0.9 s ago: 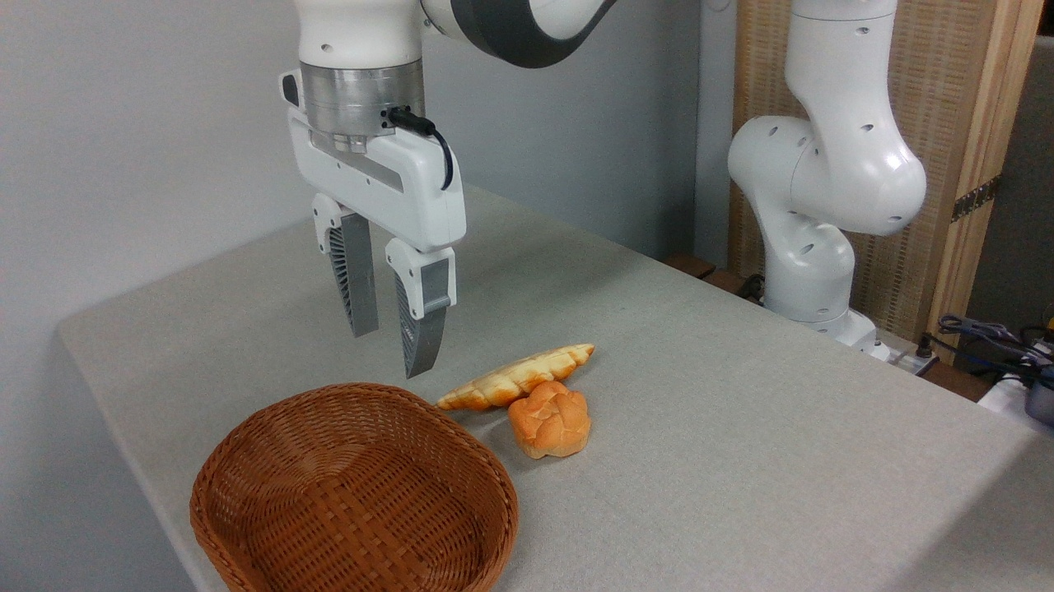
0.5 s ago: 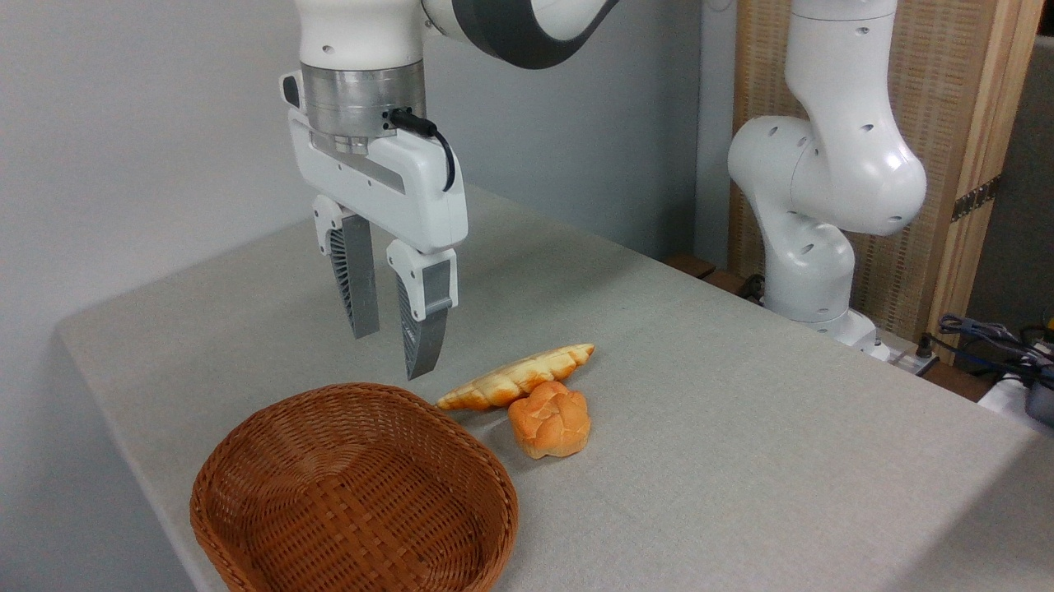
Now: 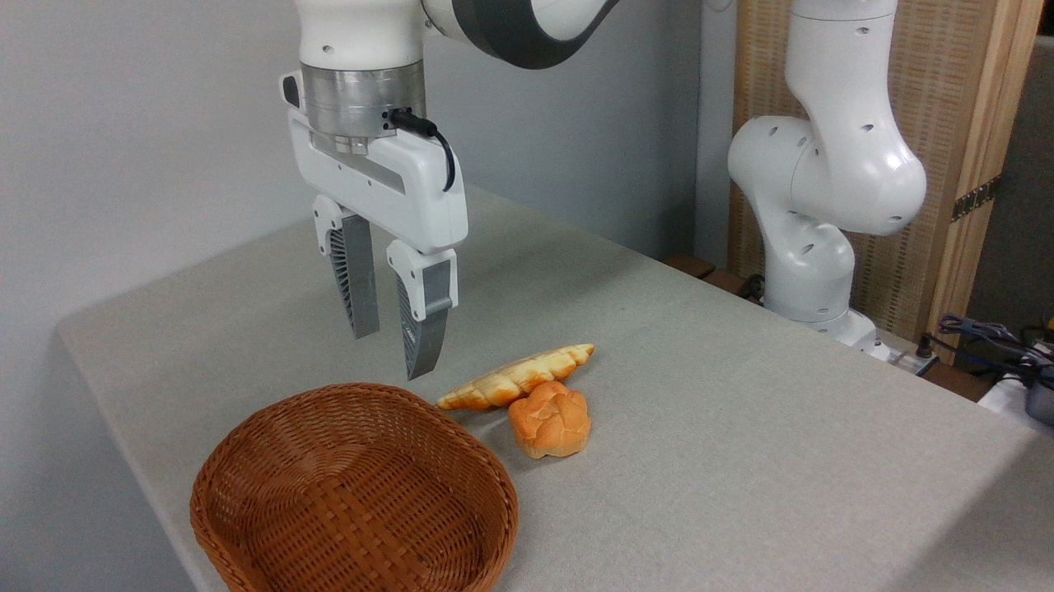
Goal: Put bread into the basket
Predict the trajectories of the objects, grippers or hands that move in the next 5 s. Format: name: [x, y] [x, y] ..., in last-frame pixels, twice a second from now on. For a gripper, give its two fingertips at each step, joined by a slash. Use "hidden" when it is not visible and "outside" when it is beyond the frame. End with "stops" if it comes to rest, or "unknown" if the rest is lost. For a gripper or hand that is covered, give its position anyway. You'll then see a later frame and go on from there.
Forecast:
long golden bread: [517, 378] [517, 378] [517, 378] [517, 378] [517, 378] [514, 377] [511, 373] [510, 372] [498, 362] [450, 330] [397, 344]
robot gripper: [366, 335]/[418, 375] [394, 352]/[451, 390] [462, 357]/[512, 399] [489, 358]/[517, 396] [500, 361]/[517, 395] [499, 367]/[517, 398] [502, 370]/[514, 390] [501, 368]/[512, 387] [487, 354]/[495, 371] [442, 321]/[449, 337] [389, 331]/[403, 347]

